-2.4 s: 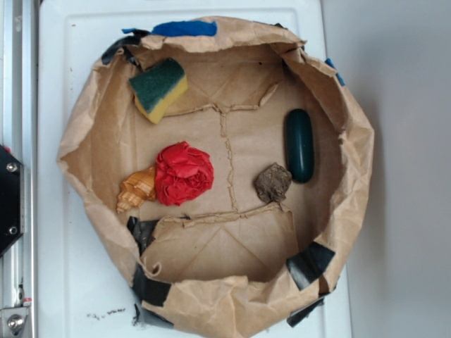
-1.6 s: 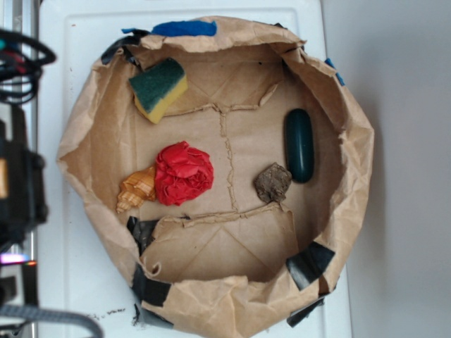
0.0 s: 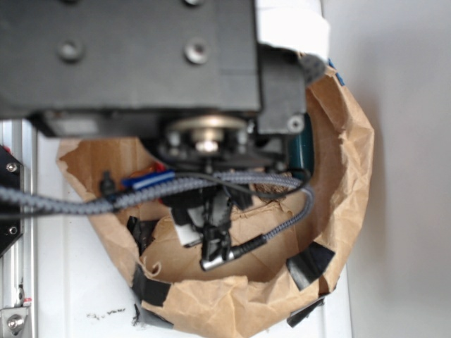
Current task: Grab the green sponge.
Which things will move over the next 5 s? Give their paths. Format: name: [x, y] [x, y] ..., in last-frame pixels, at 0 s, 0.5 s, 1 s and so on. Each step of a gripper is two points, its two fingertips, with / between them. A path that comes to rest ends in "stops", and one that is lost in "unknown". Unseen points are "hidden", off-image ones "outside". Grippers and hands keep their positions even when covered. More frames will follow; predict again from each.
black robot gripper: [201, 194]/[201, 116] [215, 180]/[205, 107] [215, 149]/[190, 81] [203, 148]/[187, 81] [210, 154]/[198, 86] [220, 156]/[199, 88] [221, 156]/[196, 89] [221, 156]/[195, 90] [220, 156]/[194, 91] [219, 150]/[193, 87] [203, 128]/[169, 70]

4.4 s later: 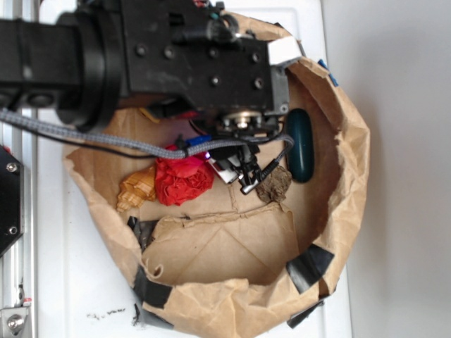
green and yellow sponge: [159, 89] [159, 89] [159, 89] [160, 89] [160, 90] [161, 90] [162, 92] [163, 94] [161, 99] [168, 108] [179, 130]
black robot gripper: [222, 155]/[197, 90] [206, 133]/[174, 74] [197, 124]/[169, 65] [196, 119]/[166, 62] [191, 117]/[160, 63] [192, 115]/[159, 63] [194, 115]/[163, 66] [192, 114]/[166, 71] [183, 108]/[162, 79] [188, 115]/[166, 87] [199, 136]/[177, 108]

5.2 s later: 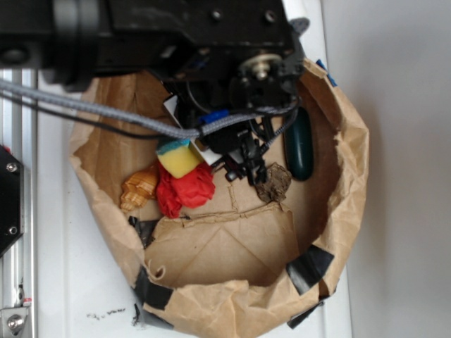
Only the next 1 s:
green and yellow sponge: [187, 146] [192, 155] [211, 159]
red crumpled paper ball: [185, 184] [188, 187] [191, 174]
black robot gripper: [207, 151]/[185, 124] [212, 160]/[195, 131] [229, 173]/[216, 139]

